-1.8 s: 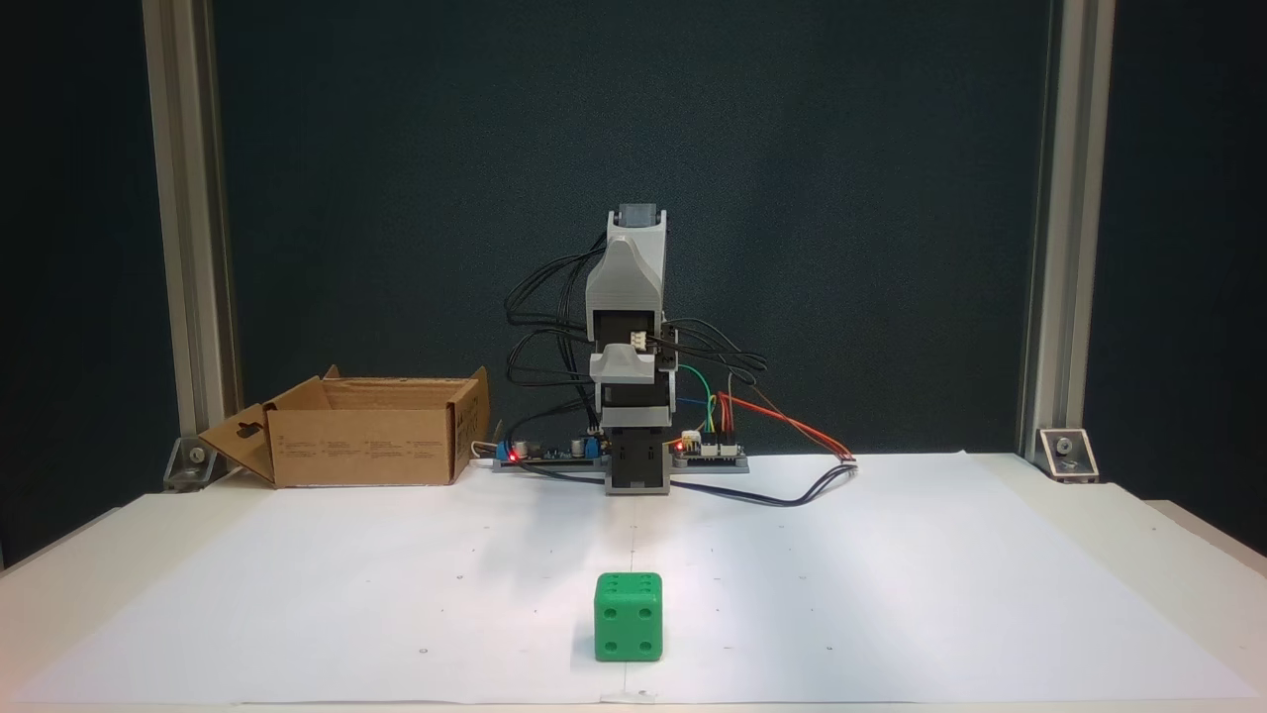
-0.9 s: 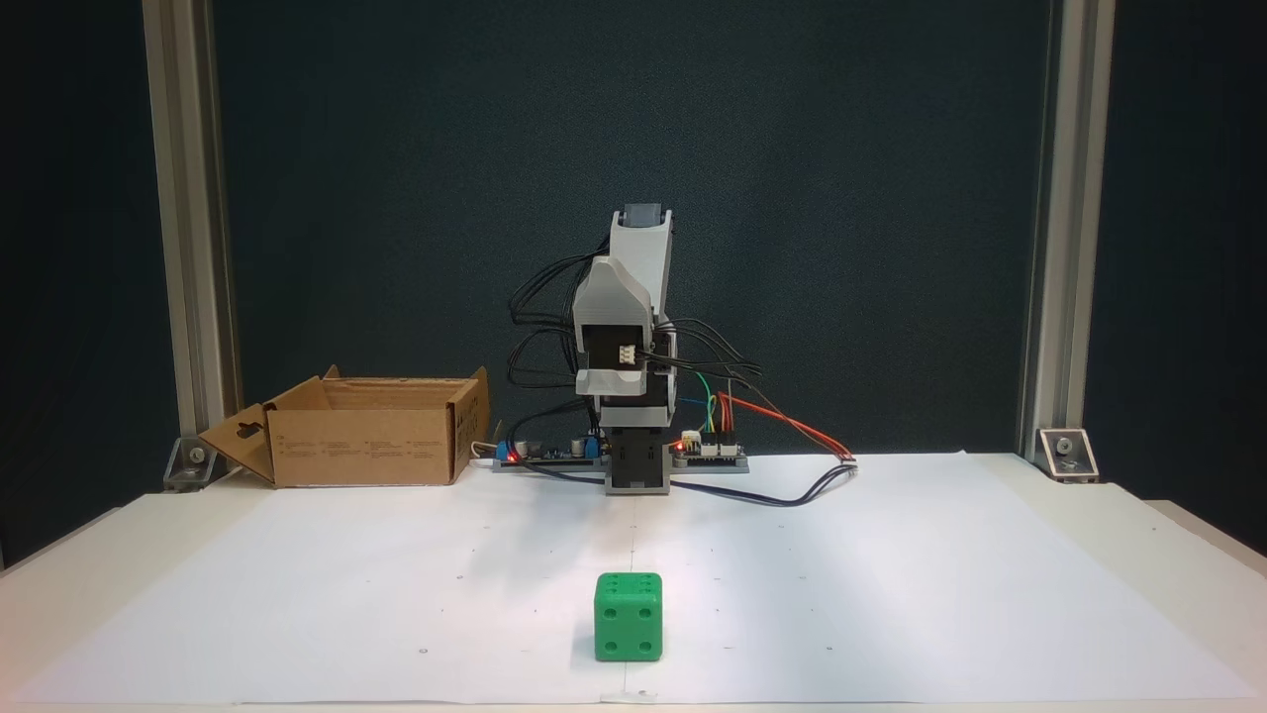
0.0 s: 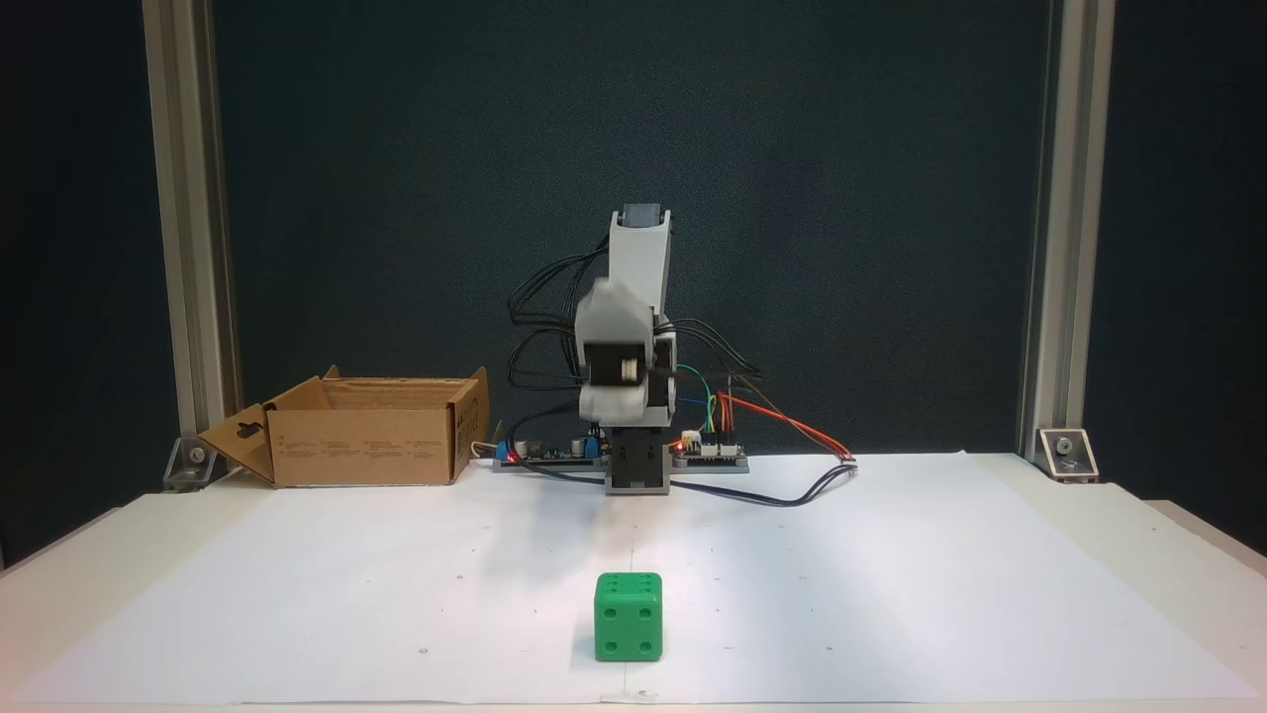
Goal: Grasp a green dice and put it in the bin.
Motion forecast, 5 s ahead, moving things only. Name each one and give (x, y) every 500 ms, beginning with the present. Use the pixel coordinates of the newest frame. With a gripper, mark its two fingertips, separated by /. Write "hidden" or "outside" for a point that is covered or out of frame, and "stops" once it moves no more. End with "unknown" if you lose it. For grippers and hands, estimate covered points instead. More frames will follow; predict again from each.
gripper: (613, 290)/(616, 373) (591, 300)/(599, 383) (619, 275)/(625, 337) (620, 373)/(625, 393) (634, 440)/(635, 449) (636, 448)/(637, 457) (637, 485)/(638, 489) (638, 572)/(637, 560) (638, 621)/(638, 600) (637, 677)/(637, 643) (639, 699)/(639, 664)

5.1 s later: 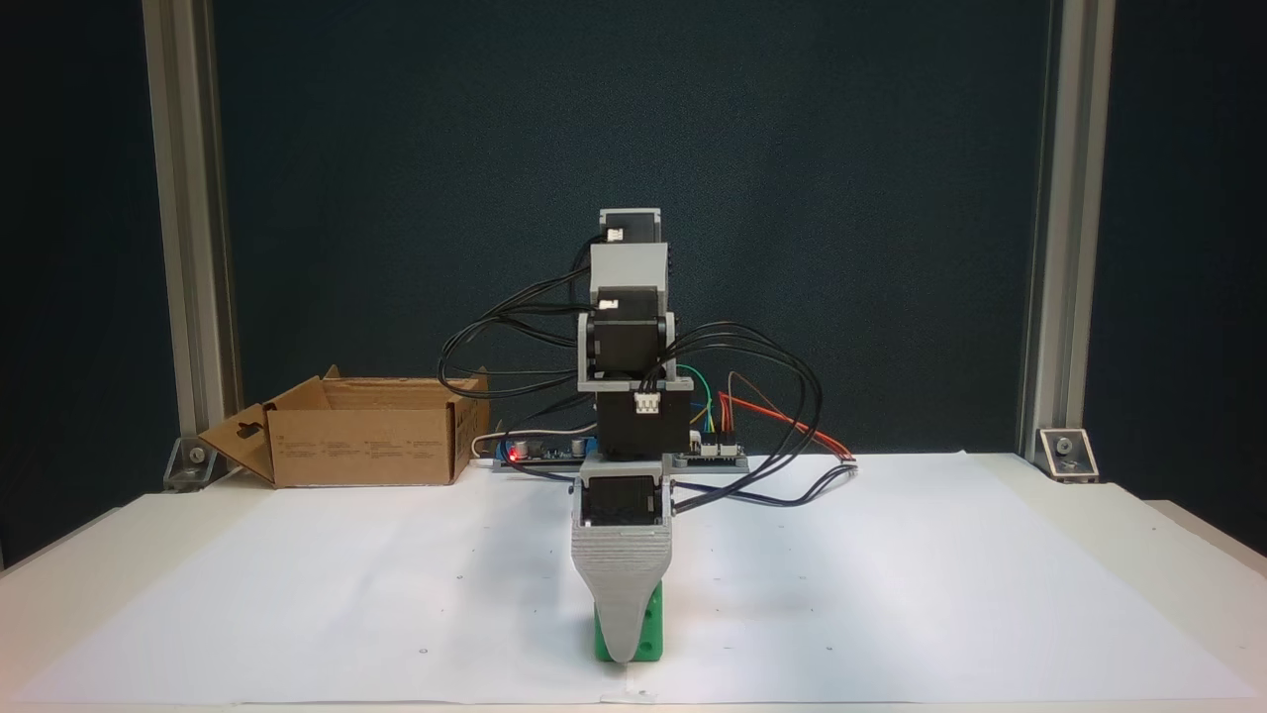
green dice: (628, 616) (628, 482) (621, 359) (516, 310) (390, 333) (390, 374) hidden hidden hidden hidden hidden
gripper: (639, 699)/(639, 668) (638, 688)/(637, 669) (641, 372)/(638, 384) (463, 331)/(488, 347) (319, 332)/(348, 345) (360, 401)/(373, 409) (335, 340)/(366, 363) (342, 192)/(407, 255) (637, 300)/(637, 359) (604, 376)/(611, 441) (627, 355)/(628, 436)

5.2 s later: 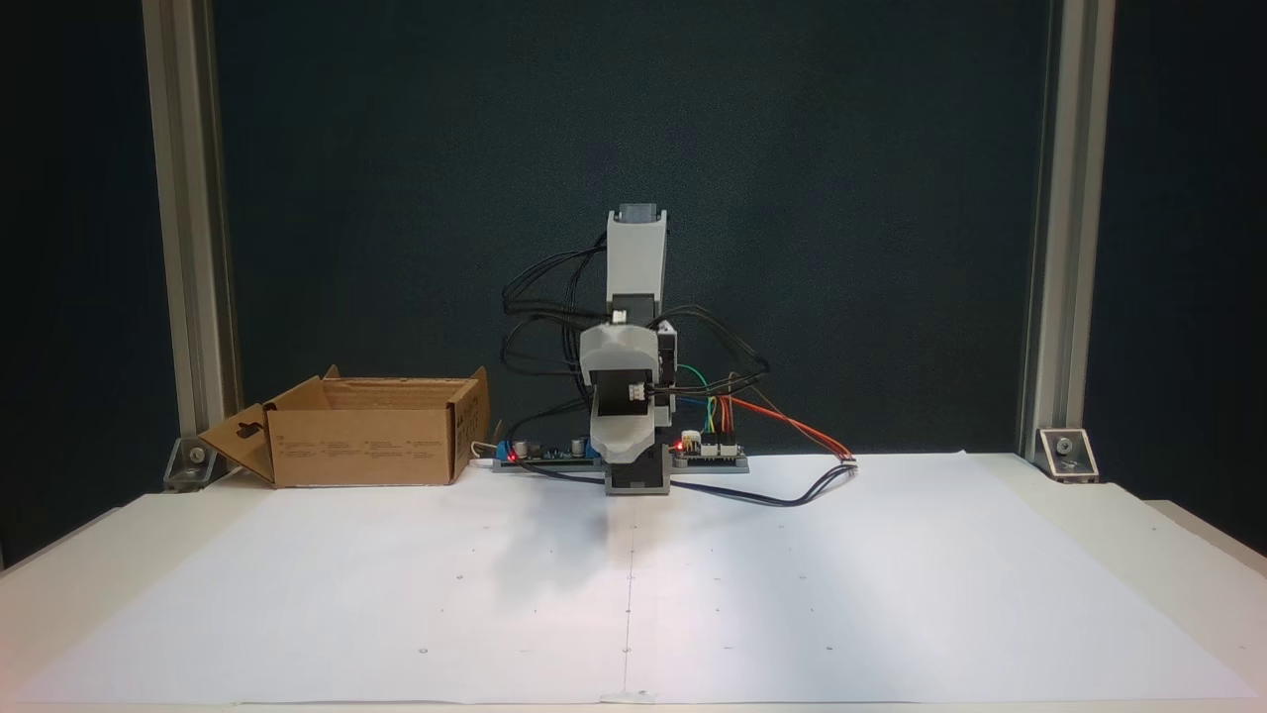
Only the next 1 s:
gripper: (627, 321)/(628, 408) (630, 256)/(629, 340) (631, 252)/(630, 336)

